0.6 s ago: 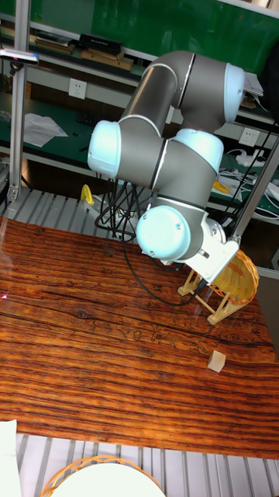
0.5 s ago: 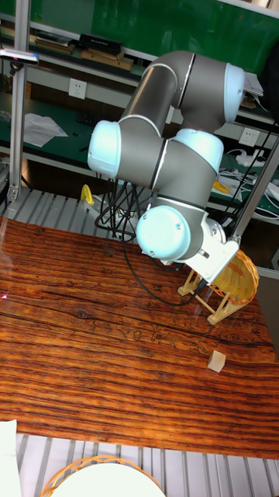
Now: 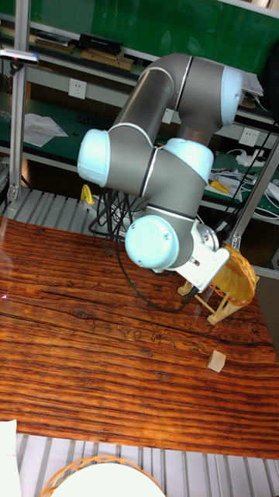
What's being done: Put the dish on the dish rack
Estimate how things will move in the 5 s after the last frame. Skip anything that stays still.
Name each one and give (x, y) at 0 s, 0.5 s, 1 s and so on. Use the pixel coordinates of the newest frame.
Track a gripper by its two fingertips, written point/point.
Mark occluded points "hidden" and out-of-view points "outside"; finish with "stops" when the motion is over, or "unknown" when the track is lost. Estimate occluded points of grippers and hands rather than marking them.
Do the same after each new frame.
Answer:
orange wicker dish: (226, 274) (223, 274) (220, 274) (219, 275) (213, 278) (205, 282) (201, 285) (200, 287) stops
wooden dish rack: (218, 290) (218, 290) (218, 290) (218, 289) (215, 289) (210, 289) (207, 289) stops
black two-finger gripper: (204, 252)/(207, 249) (200, 252)/(204, 249) (198, 252)/(201, 250) (196, 254)/(200, 252) (190, 258)/(201, 253) (183, 263)/(202, 254) (178, 268)/(202, 256) (177, 271)/(201, 259) (175, 273)/(200, 262) (174, 271)/(198, 263) (174, 265)/(193, 260)

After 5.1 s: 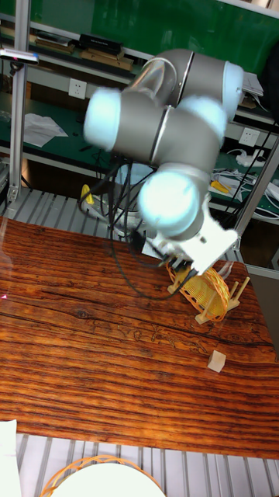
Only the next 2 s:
black two-finger gripper: (174, 265)/(193, 260) (175, 261)/(183, 261) (166, 278)/(171, 279) (154, 301)/(159, 302) (147, 315)/(152, 316)

